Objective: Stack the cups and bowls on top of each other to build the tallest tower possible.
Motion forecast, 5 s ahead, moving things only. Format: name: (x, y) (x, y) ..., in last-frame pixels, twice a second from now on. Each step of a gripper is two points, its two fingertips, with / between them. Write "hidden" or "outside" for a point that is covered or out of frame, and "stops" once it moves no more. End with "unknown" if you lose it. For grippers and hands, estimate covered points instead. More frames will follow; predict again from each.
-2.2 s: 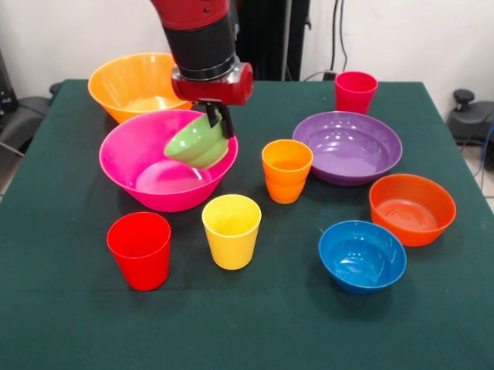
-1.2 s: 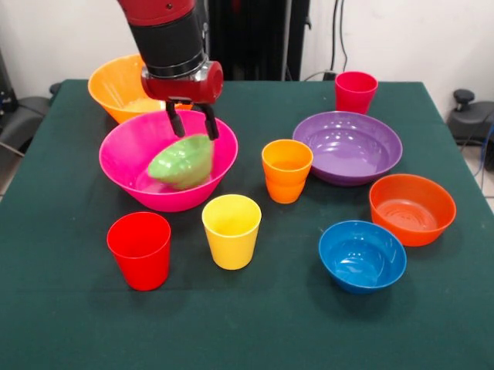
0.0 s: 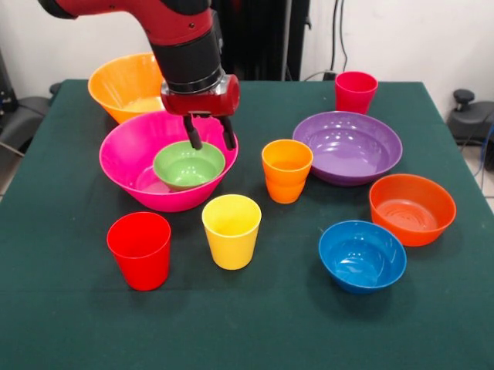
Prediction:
gripper: (229, 149)/(204, 148) (229, 157)/(204, 157) (227, 161)/(203, 161) (214, 160)/(190, 159) (212, 160)/(188, 159) (205, 164)/(181, 163) (196, 167)/(171, 167) (193, 166)/(168, 166) (186, 164)/(161, 163) (183, 162)/(159, 161) (185, 158)/(160, 157)

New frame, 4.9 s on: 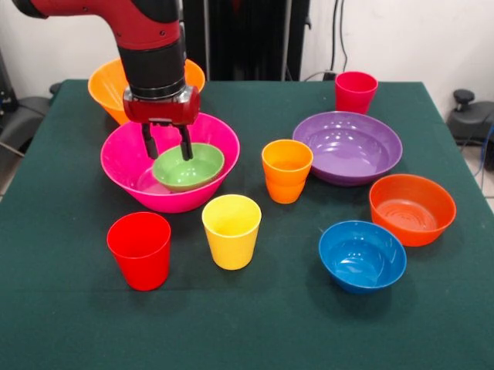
small green bowl: (188, 167) (187, 168) (188, 161) (188, 164) (188, 169) (187, 172) (180, 174) stops
gripper: (186, 159)/(161, 157) (187, 157)/(163, 156) (192, 162)/(169, 161) (191, 164)/(168, 163) (187, 163)/(163, 162) (185, 162)/(161, 161) (180, 157)/(154, 156) (185, 148)/(159, 147) (220, 113)/(193, 113) (259, 73)/(230, 73) (306, 81)/(276, 82)

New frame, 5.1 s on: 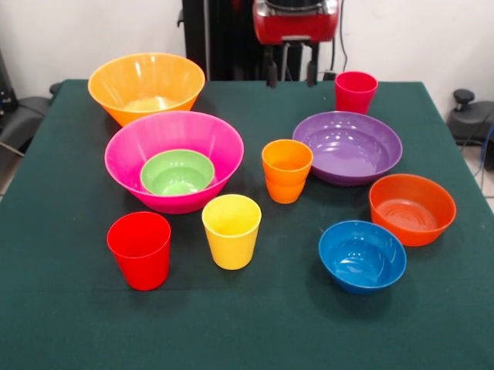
gripper: (312, 87)/(282, 87) (320, 106)/(291, 107) (309, 122)/(282, 122) (303, 133)/(277, 133) (303, 141)/(276, 141) (305, 151)/(279, 150) (308, 157)/(283, 157) (306, 156)/(280, 156) (314, 149)/(286, 148) (328, 137)/(299, 136) (329, 132)/(300, 131)

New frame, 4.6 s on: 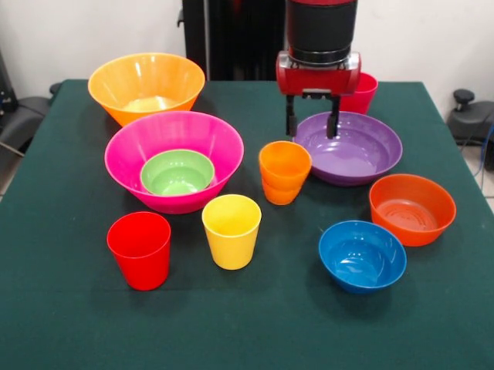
orange ribbed cup: (284, 172) (283, 172) (283, 172) (283, 171) (279, 164) (272, 156) (271, 155) (276, 160) (279, 160) (287, 158) (286, 156)
shallow purple bowl: (347, 148) (347, 148) (347, 148) (347, 148) (348, 148) (349, 148) (350, 149) (353, 155) (355, 155) (360, 157) (361, 162)
small red-orange bowl: (412, 210) (412, 210) (412, 210) (412, 210) (412, 210) (412, 210) (413, 211) (416, 217) (419, 220) (426, 227) (431, 236)
gripper: (330, 136)/(300, 135) (329, 132)/(299, 130) (324, 137)/(296, 135) (322, 146)/(295, 144) (323, 148)/(297, 147) (319, 155)/(294, 153) (303, 156)/(292, 156) (302, 156)/(298, 156) (304, 154)/(301, 154) (314, 148)/(312, 148) (313, 148)/(311, 148)

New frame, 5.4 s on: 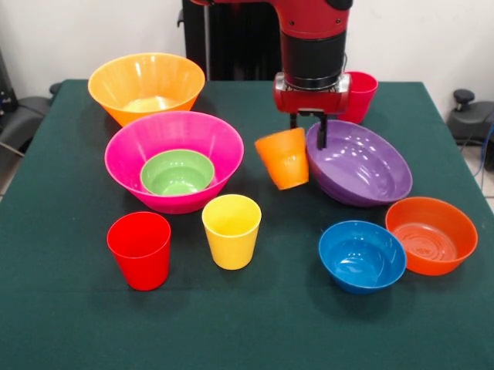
orange ribbed cup: (284, 158) (269, 161) (269, 161) (269, 161) (269, 161) (269, 161) (269, 161) (267, 161) (263, 161) (263, 159) (273, 150)
shallow purple bowl: (359, 163) (352, 167) (352, 167) (352, 167) (352, 167) (352, 167) (352, 167) (349, 167) (343, 168) (343, 169) (352, 169)
gripper: (317, 148)/(306, 148) (323, 151)/(296, 150) (317, 152)/(290, 151) (314, 153)/(287, 151) (302, 155)/(275, 152) (303, 162)/(277, 160) (304, 164)/(279, 161) (300, 163)/(281, 162) (286, 166)/(285, 165) (287, 164)/(286, 164) (300, 146)/(300, 146)

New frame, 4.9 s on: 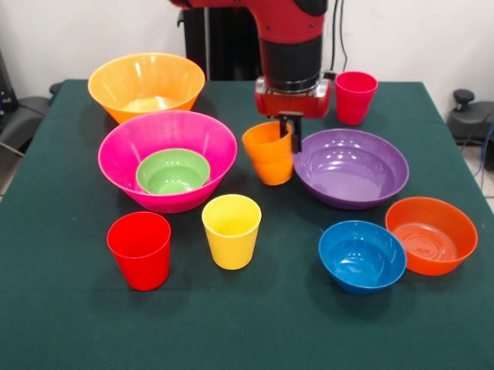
orange ribbed cup: (269, 153) (286, 138) (278, 125) (270, 110) (251, 88) (213, 73) (202, 87) (208, 99) (206, 112) (201, 122) (202, 128)
gripper: (295, 151)/(295, 151) (311, 136)/(311, 136) (304, 127)/(304, 127) (297, 107)/(297, 107) (278, 81)/(278, 81) (236, 73)/(236, 73) (224, 88)/(224, 88) (231, 101)/(231, 101) (227, 114)/(227, 114) (222, 122)/(222, 122) (223, 129)/(223, 129)

